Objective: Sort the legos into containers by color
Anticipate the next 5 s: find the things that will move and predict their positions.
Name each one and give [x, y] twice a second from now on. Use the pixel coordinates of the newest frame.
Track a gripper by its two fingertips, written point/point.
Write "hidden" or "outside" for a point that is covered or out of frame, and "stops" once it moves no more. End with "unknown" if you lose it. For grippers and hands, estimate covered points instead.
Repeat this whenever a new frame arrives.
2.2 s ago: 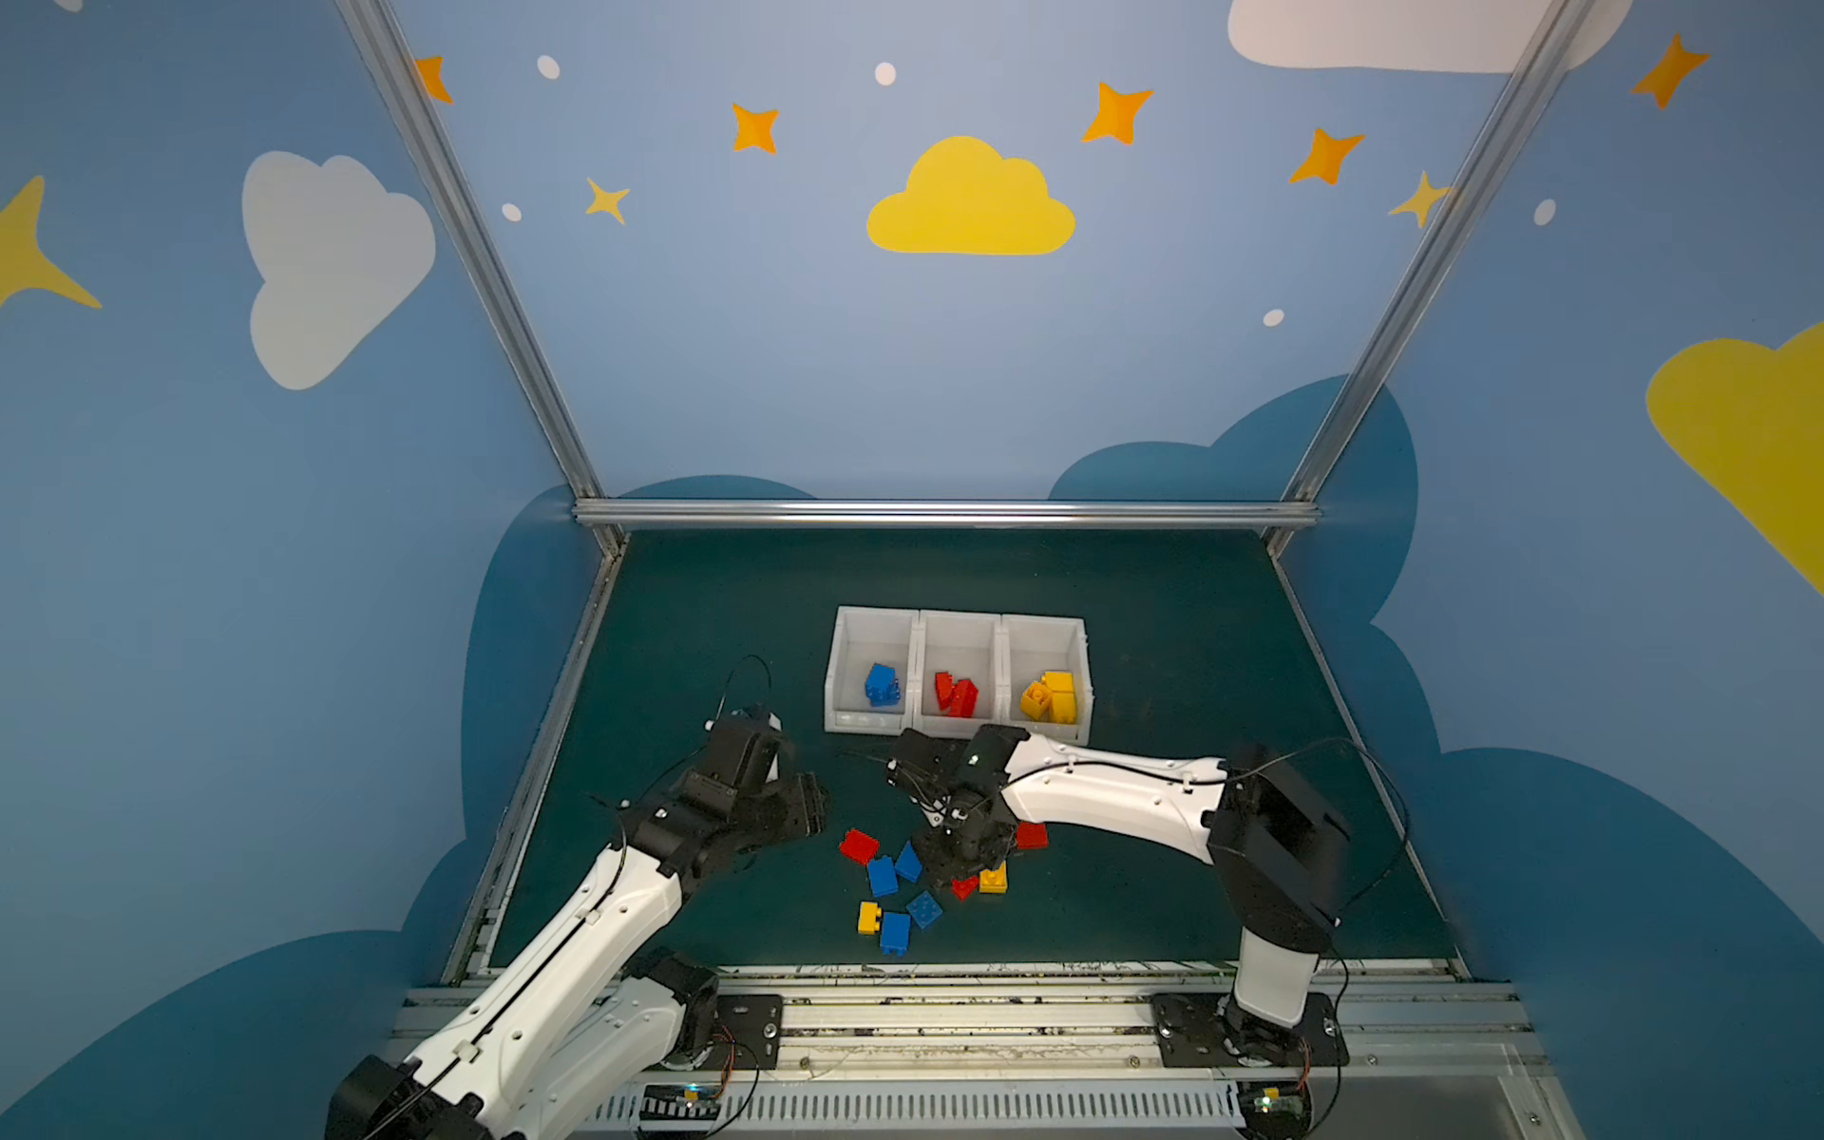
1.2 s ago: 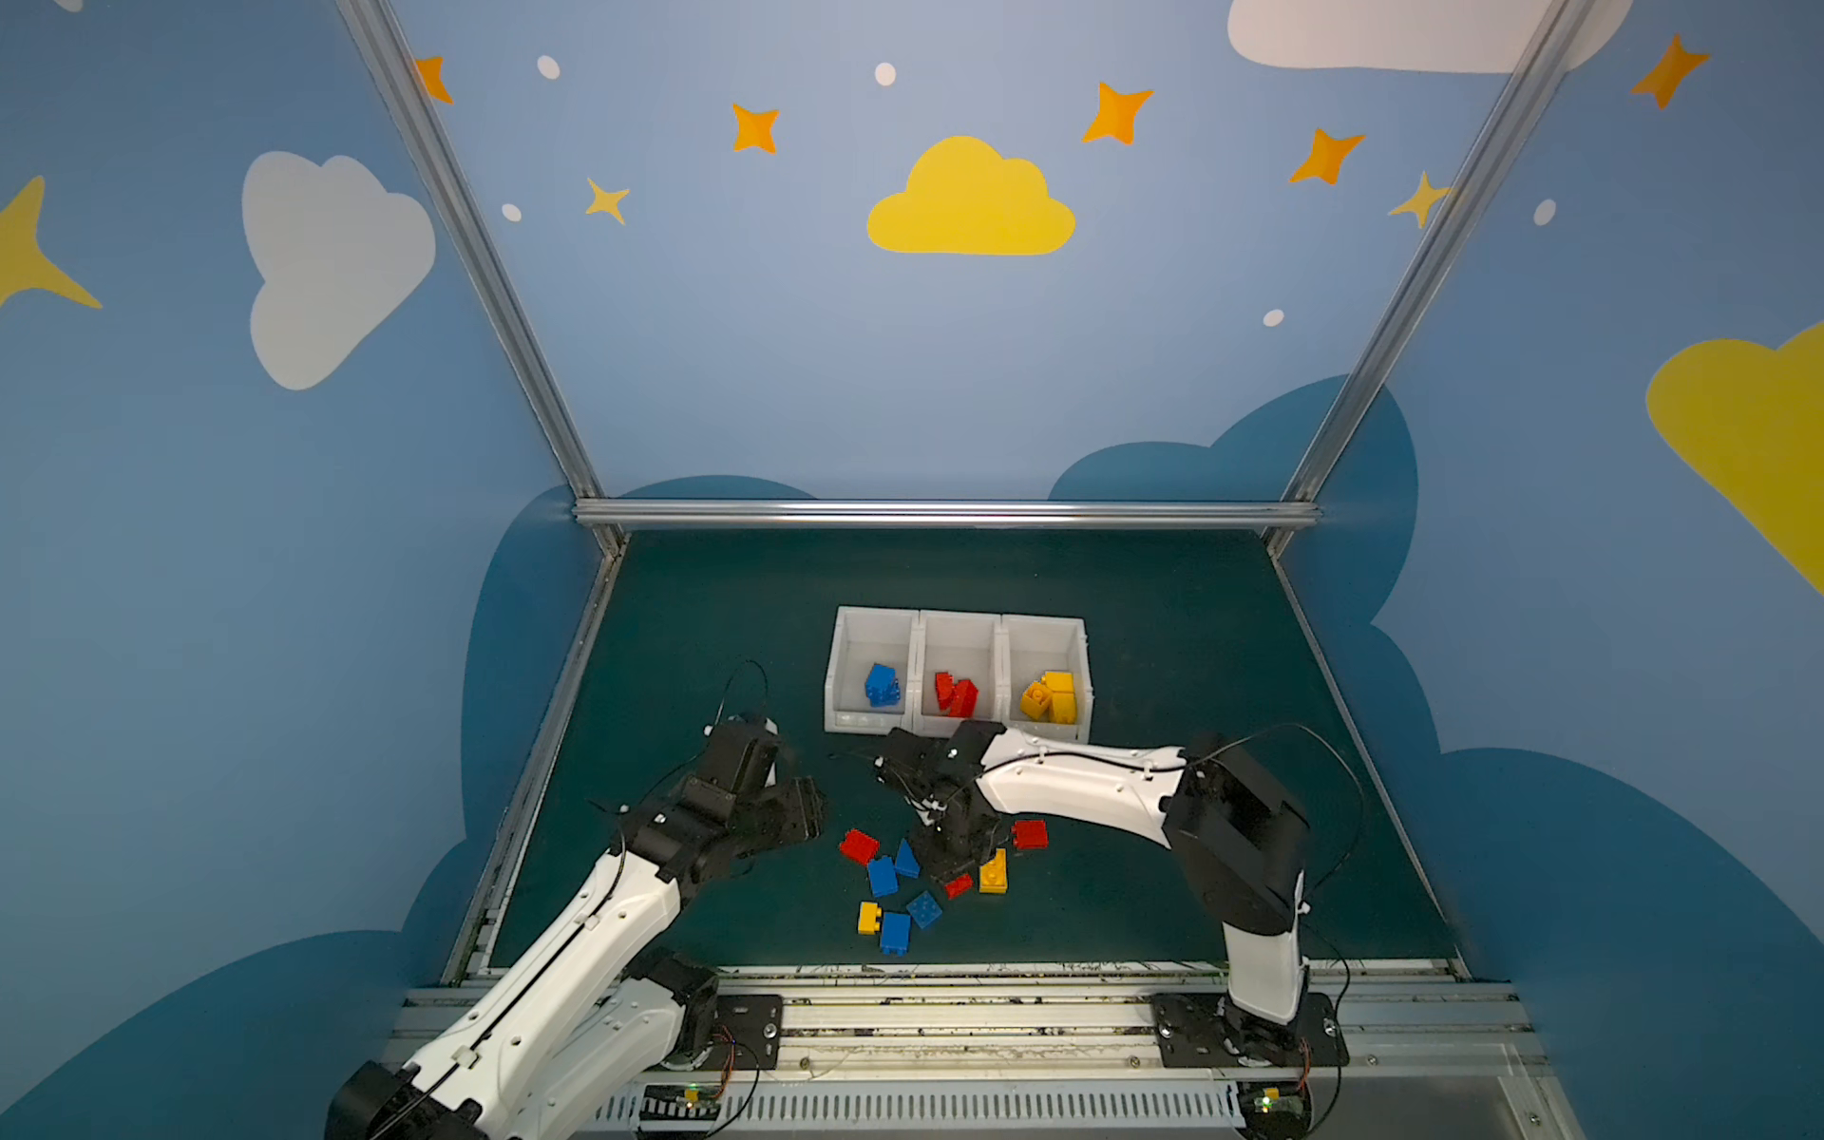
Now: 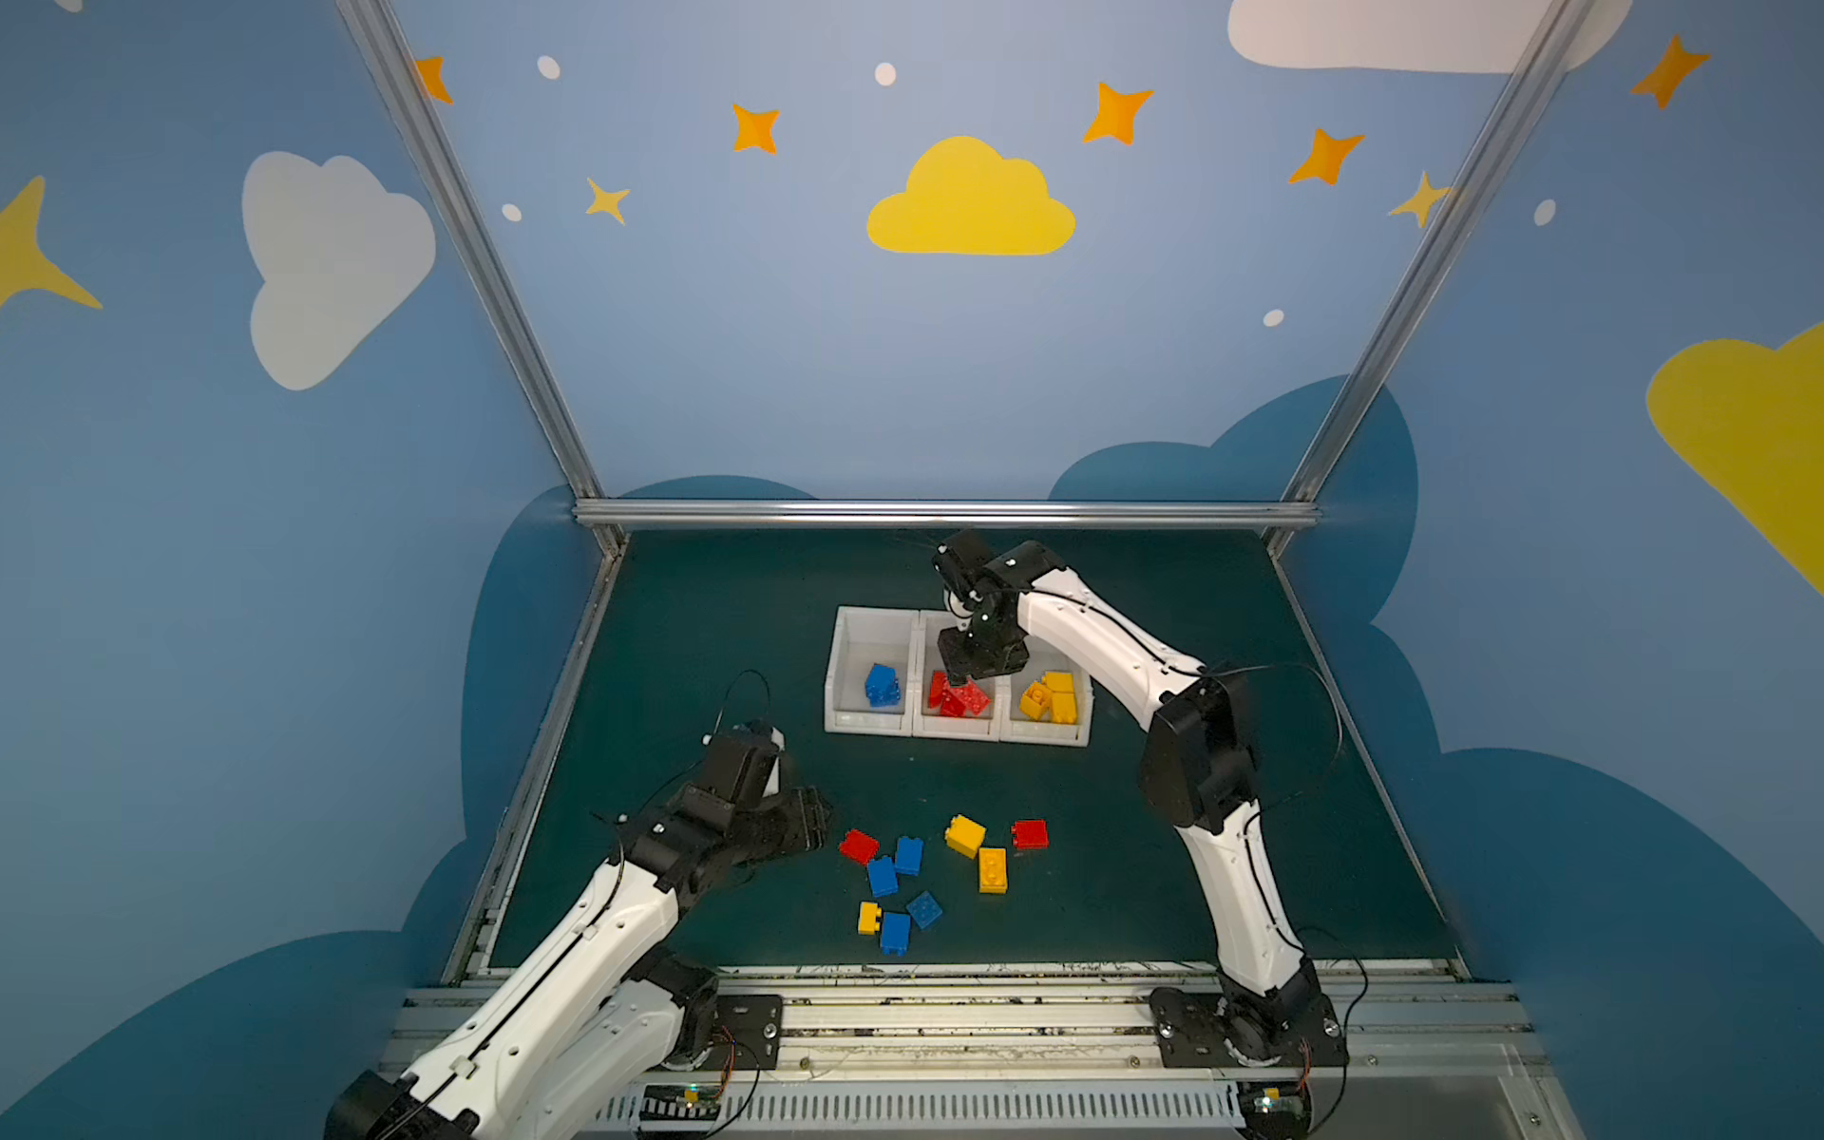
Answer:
blue lego brick: [909, 855] [909, 855] [909, 855] [909, 855] [909, 855] [909, 855] [909, 855] hidden [879, 661] stops
left gripper: [821, 801]/[821, 844] [831, 800]/[830, 846] [868, 809]/[859, 851] [913, 832]/[885, 852] [930, 847]/[893, 851] [926, 854]/[894, 853] [915, 805]/[886, 802] [894, 686]/[866, 683] [887, 661]/[854, 659] [888, 662]/[845, 663] [880, 665]/[838, 670]
right gripper: [952, 681]/[983, 675] [958, 660]/[998, 663] [1011, 683]/[1032, 705] [1073, 740]/[1080, 774] [1099, 760]/[1104, 798] [1101, 759]/[1105, 798] [1107, 759]/[1110, 800] [1116, 762]/[1119, 805] [1118, 764]/[1121, 807] [1112, 764]/[1116, 807] [1101, 766]/[1108, 809]

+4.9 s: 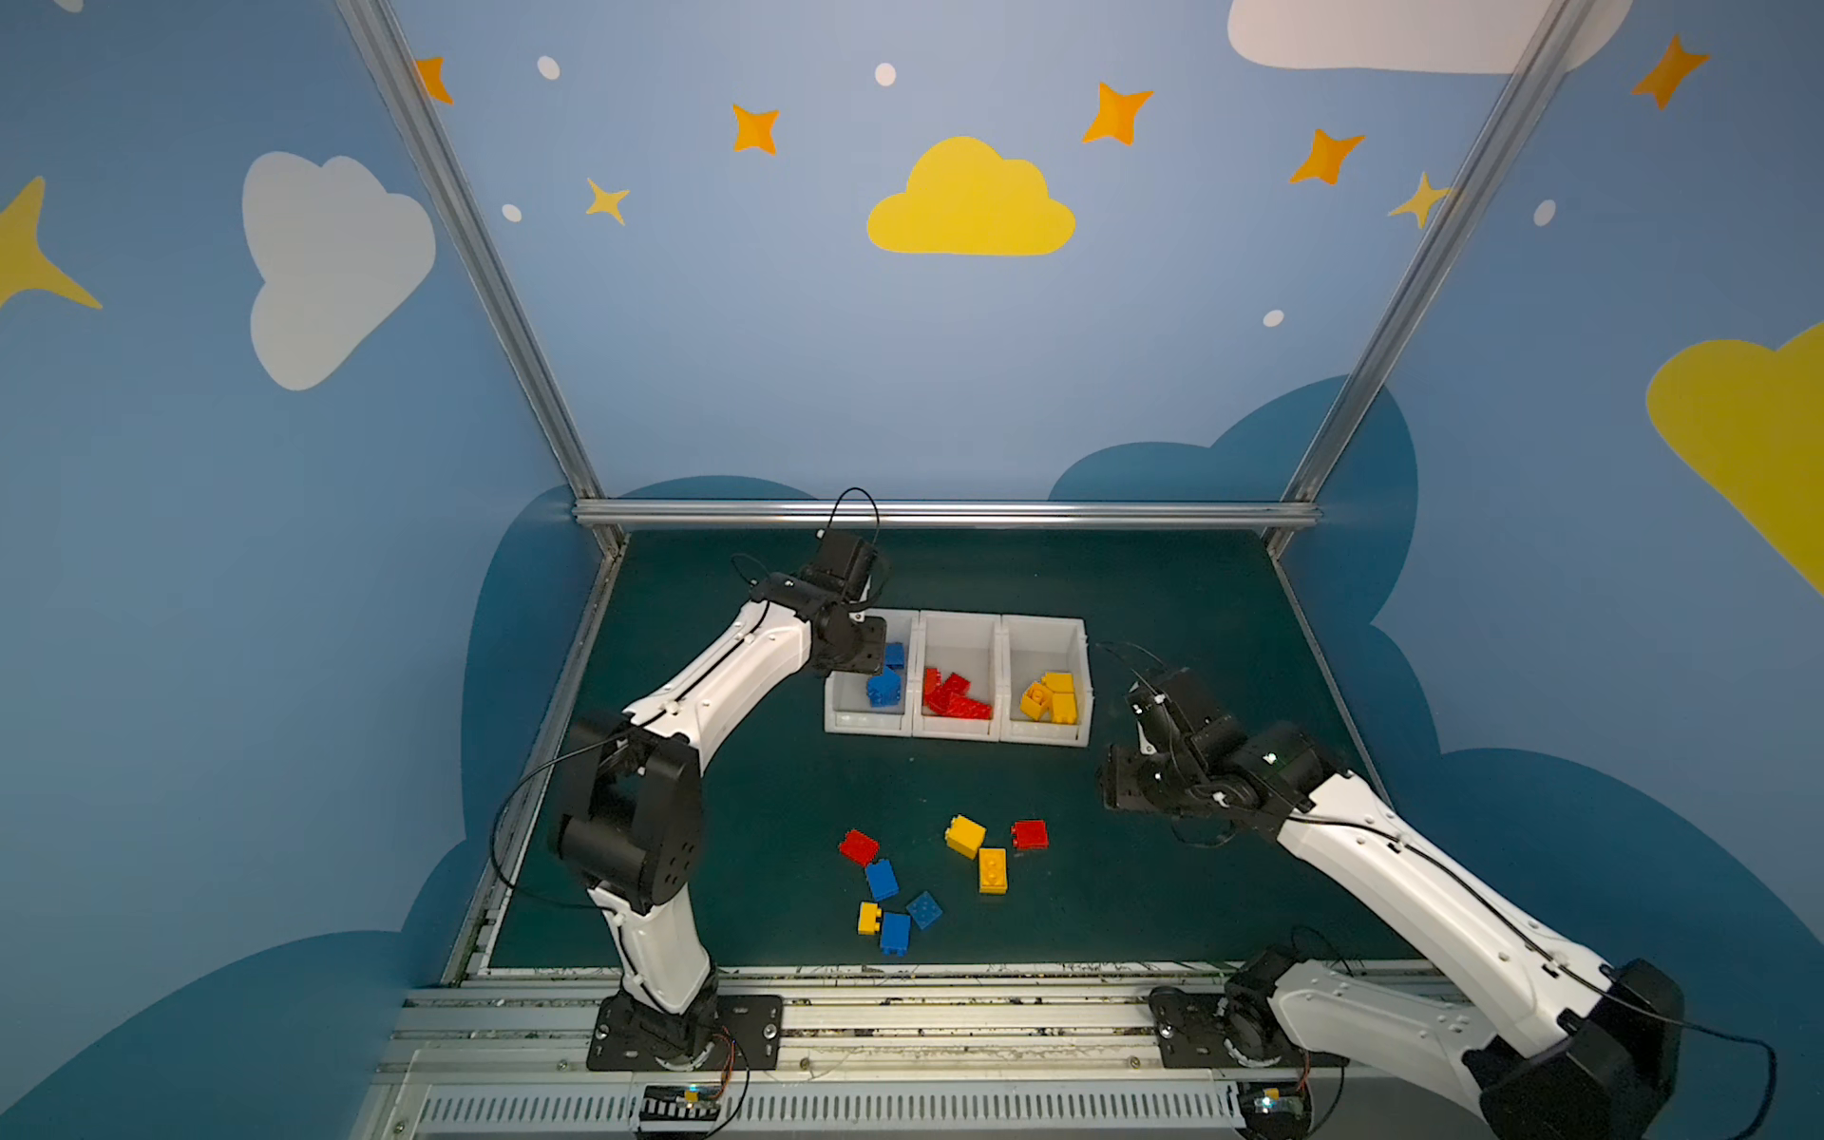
yellow lego brick: [966, 835] [966, 835] [967, 836] [969, 838] [995, 781] [1037, 687] [1051, 654] [1023, 661] stops
left gripper: [884, 664]/[841, 667] [848, 692]/[823, 719] [818, 724]/[808, 767] [804, 745]/[797, 788] [802, 751]/[797, 793] [804, 752]/[801, 795] [809, 759]/[807, 801] [811, 764]/[811, 808] [824, 788]/[821, 832] [856, 833]/[840, 867] [896, 860]/[860, 880]
right gripper: [1106, 764]/[1112, 807] [1031, 791]/[1052, 824] [969, 817]/[1001, 833] [955, 834]/[989, 828] [979, 784]/[1008, 771] [1020, 690]/[1049, 678] [1040, 643]/[1073, 642] [1033, 642]/[1070, 651] [1049, 671]/[1075, 693] [1048, 725]/[1065, 754] [1047, 731]/[1064, 763]

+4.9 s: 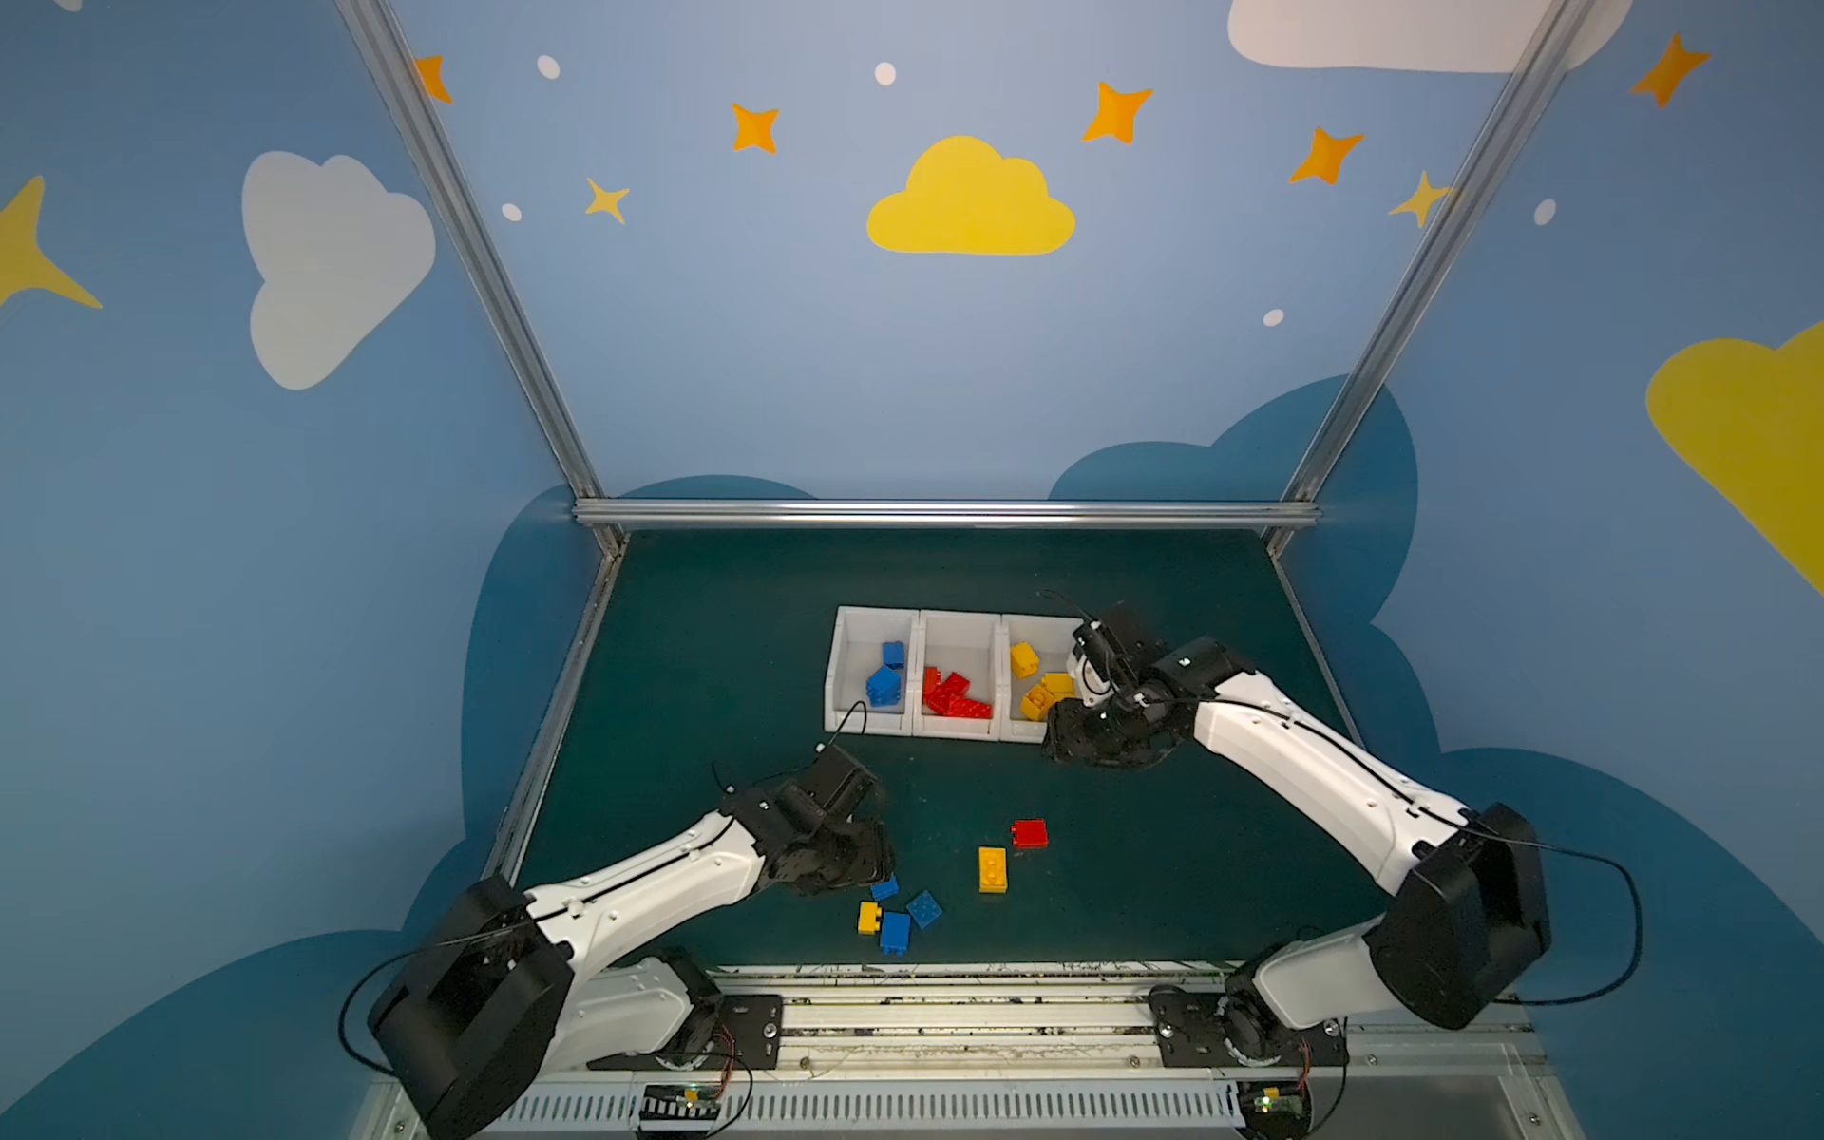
blue lego brick: [881, 878] [884, 878] [887, 878] [889, 878] hidden hidden [858, 664] stops
left gripper: [892, 858]/[858, 881] [909, 869]/[866, 878] [911, 878]/[870, 877] [904, 850]/[873, 845] [892, 709]/[864, 706] [879, 654]/[847, 653] [867, 670]/[832, 683] [826, 698]/[811, 736] [787, 758]/[787, 798] [781, 769]/[781, 812] [781, 778]/[781, 821]
right gripper: [1046, 730]/[1063, 761] [1052, 738]/[1069, 769] [1065, 748]/[1079, 779] [1075, 752]/[1086, 784] [1078, 753]/[1090, 785] [1087, 756]/[1099, 790] [1065, 773]/[1080, 806] [999, 810]/[1023, 840] [966, 852]/[1009, 858] [972, 864]/[1012, 858] [980, 869]/[1012, 861]

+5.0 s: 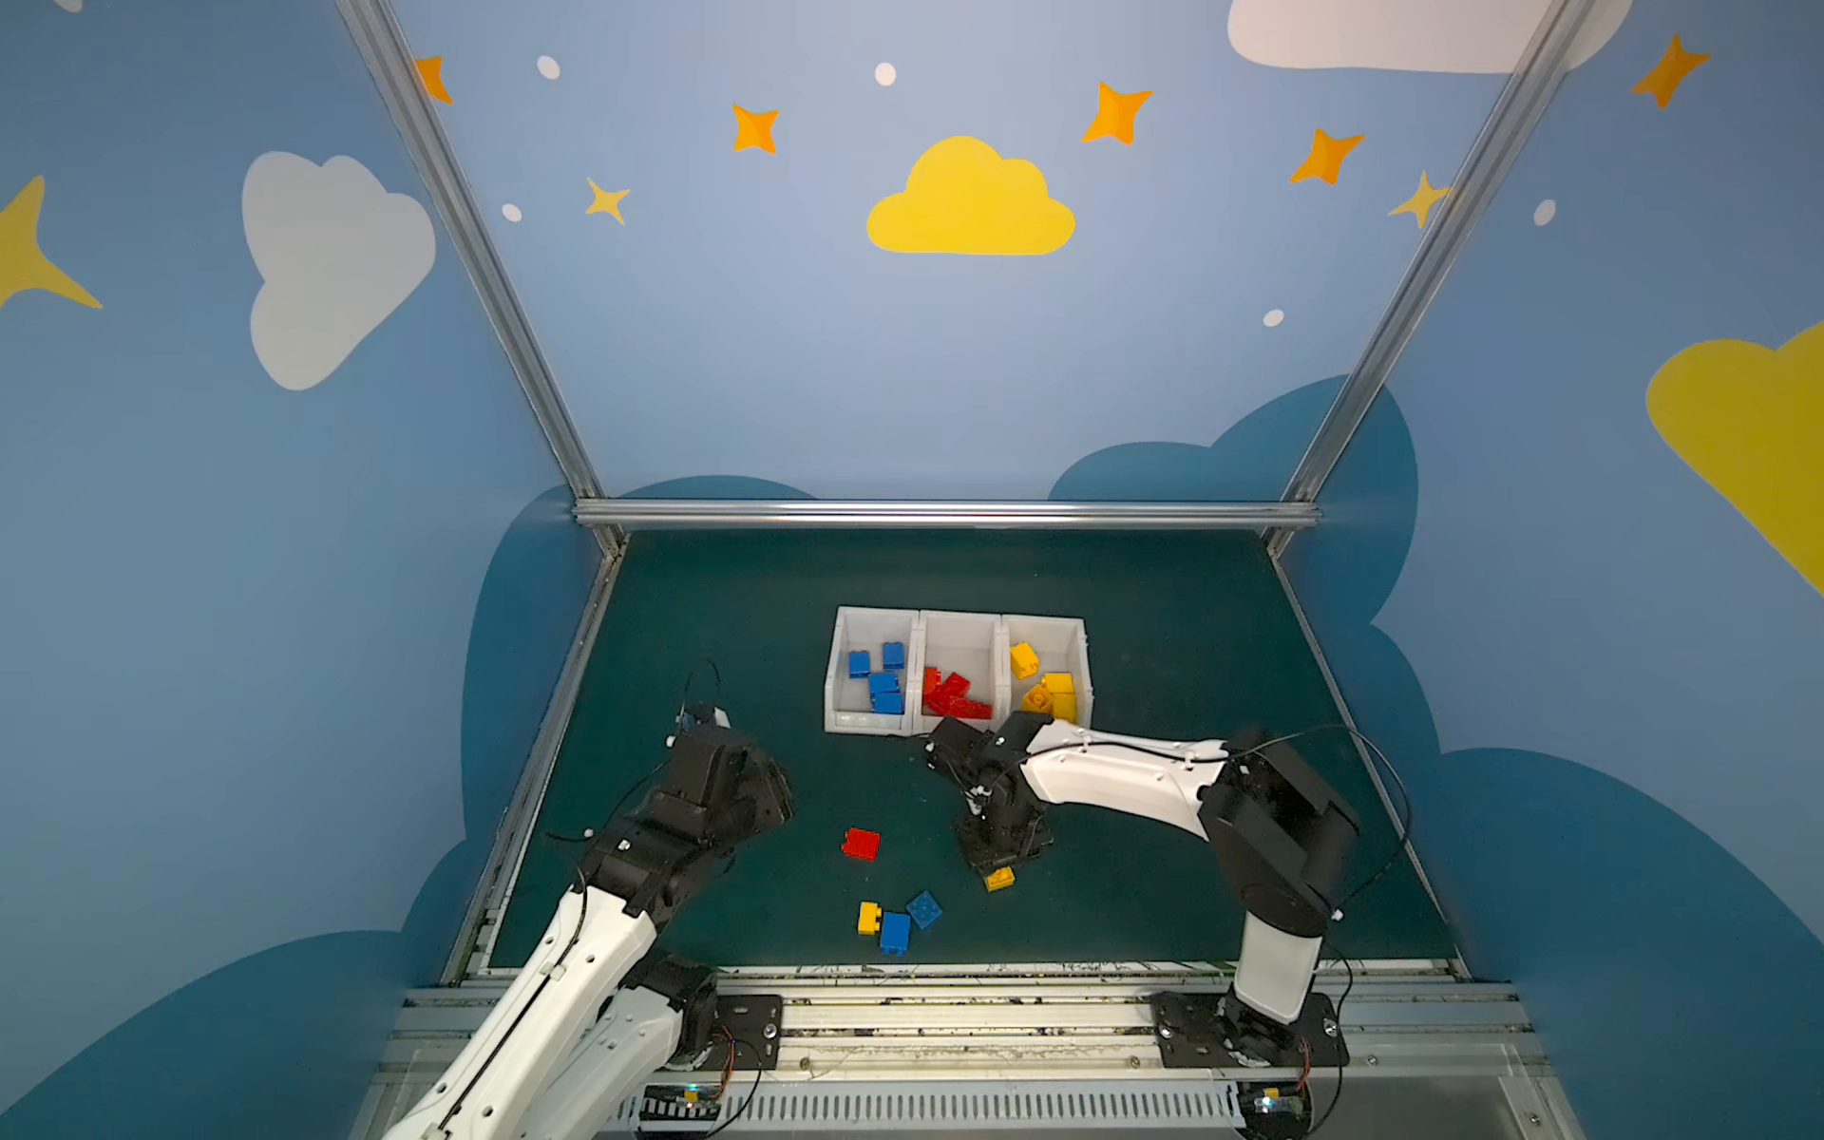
long yellow lego brick: [998, 869] [1009, 807] [1020, 744] [1032, 681] stops
left gripper: [781, 778]/[781, 821] [778, 788]/[778, 830] [775, 797]/[775, 840] [772, 807]/[772, 849] [810, 836]/[803, 874] [848, 866]/[834, 899] [872, 898]/[841, 918] [878, 915]/[841, 921] [872, 921]/[838, 921] [867, 926]/[841, 921] [874, 910]/[849, 907]
right gripper: [980, 869]/[1012, 861] [995, 799]/[1029, 793] [1009, 729]/[1046, 726] [1023, 658]/[1063, 658] [1042, 681]/[1074, 692] [1061, 703]/[1084, 725] [1075, 724]/[1091, 750] [1075, 730]/[1091, 755] stops

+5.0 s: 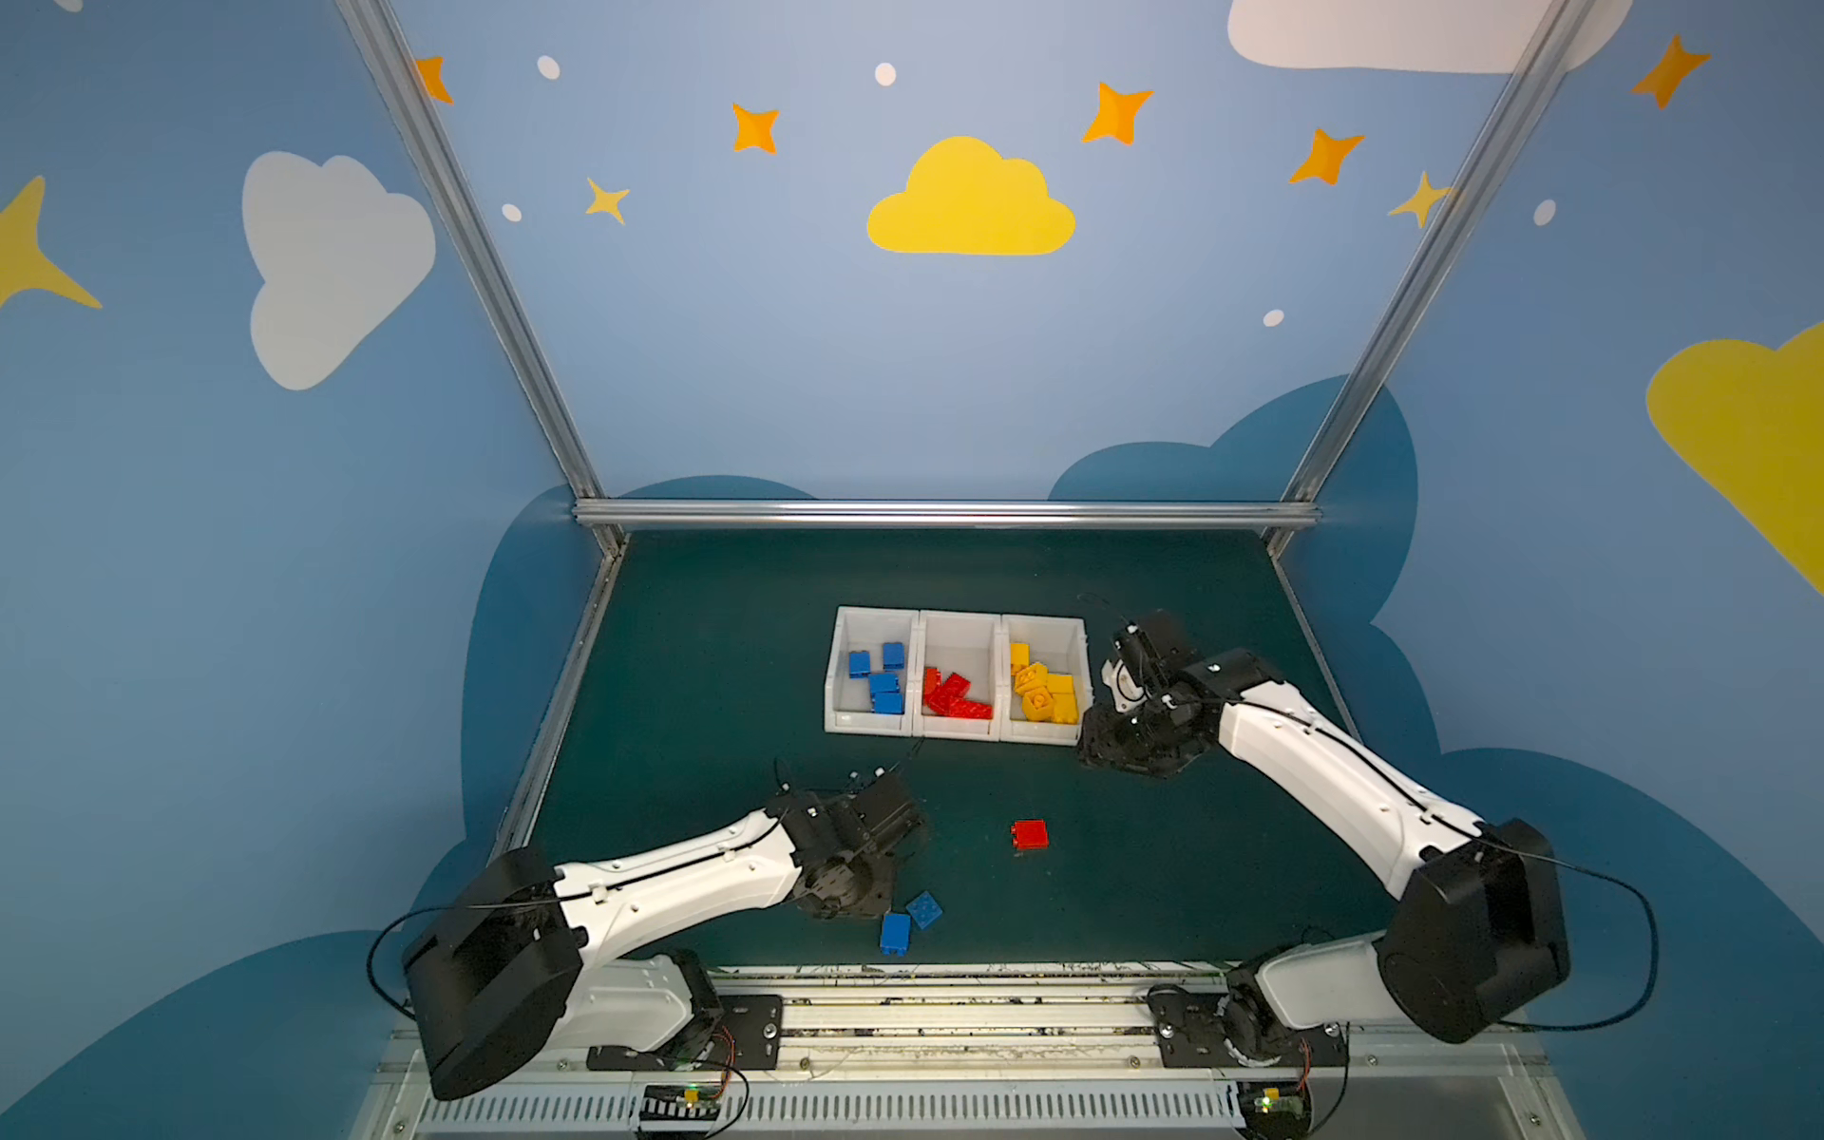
red lego brick: [1029, 835] [1029, 835] [1029, 835] [1029, 835] [1029, 835] [1029, 835] [1029, 835] [1029, 835] [1008, 761] [984, 675] [962, 647]
left gripper: [875, 909]/[849, 906] [970, 744]/[944, 741] [1047, 673]/[1022, 671] [1052, 675]/[1015, 675] [1006, 655]/[972, 664] [875, 687]/[861, 724] [817, 735]/[815, 777] [809, 755]/[809, 798] [803, 770]/[804, 812] [795, 784]/[798, 829] [792, 795]/[795, 841]
right gripper: [1080, 735]/[1094, 767] [1116, 713]/[1125, 748] [1139, 727]/[1147, 761] [1149, 741]/[1154, 778] [1140, 744]/[1146, 784] [1060, 778]/[1080, 804] [1013, 803]/[1053, 814] [1009, 829]/[1052, 826] [991, 760]/[1027, 755] [967, 677]/[1002, 672] [955, 641]/[994, 640]

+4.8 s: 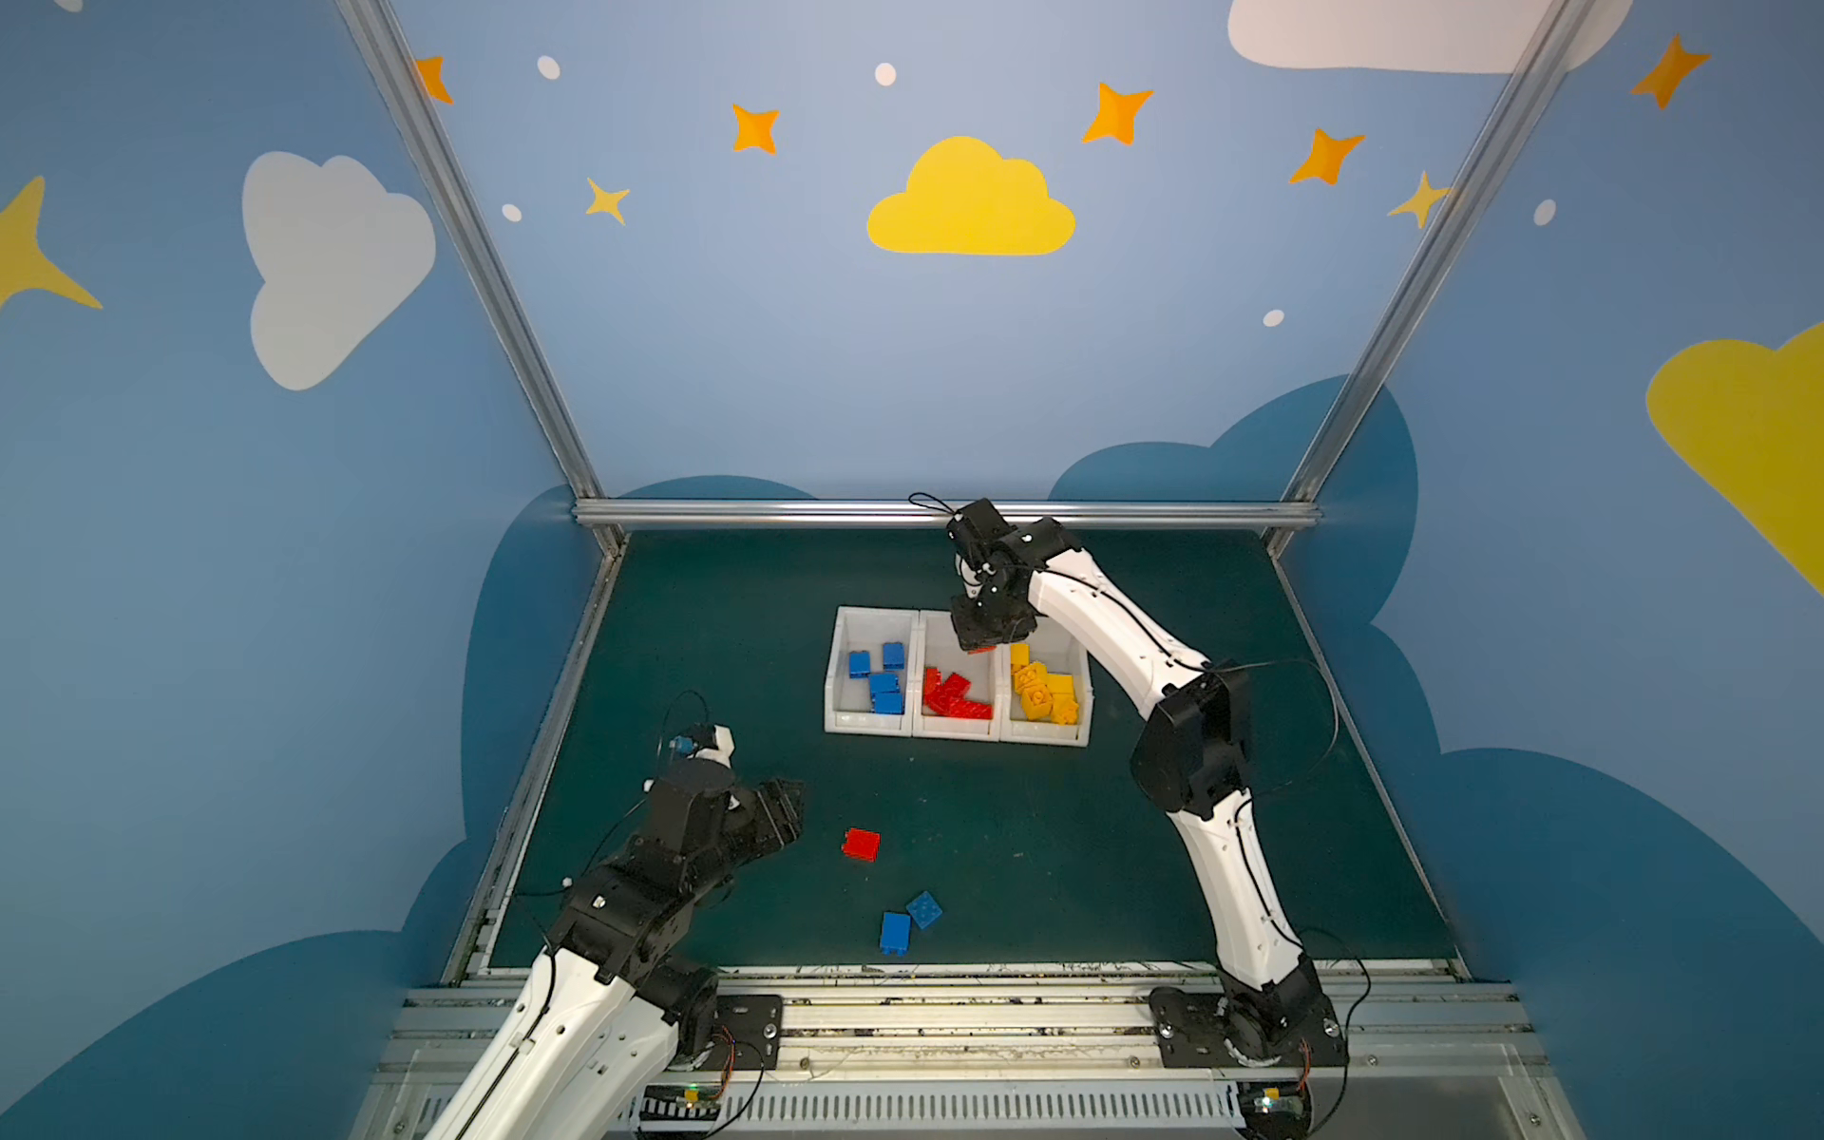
red lego brick: [980, 641] [940, 653] [942, 653] [943, 653] [943, 653] [943, 653] [943, 653] [943, 653] [943, 653] [943, 653] hidden
red lego brick: [861, 844] [861, 844] [861, 844] [861, 844] [861, 844] [861, 844] [861, 846] [885, 817] [923, 761] [961, 676] [967, 663]
left gripper: [792, 792]/[795, 838] [792, 798]/[795, 844] [807, 802]/[806, 845] [837, 805]/[828, 844] [876, 815]/[849, 836] [886, 834]/[841, 834] [878, 846]/[843, 840] [902, 817]/[870, 812] [940, 761]/[909, 755] [975, 669]/[940, 667] [971, 655]/[933, 655]
right gripper: [963, 644]/[998, 638] [946, 638]/[989, 641] [993, 653]/[1025, 668] [1051, 685]/[1070, 712] [1102, 721]/[1109, 756] [1111, 724]/[1117, 761] [1114, 737]/[1120, 777] [1122, 743]/[1126, 784] [1129, 746]/[1131, 789] [1120, 730]/[1125, 769] [1109, 709]/[1117, 746]

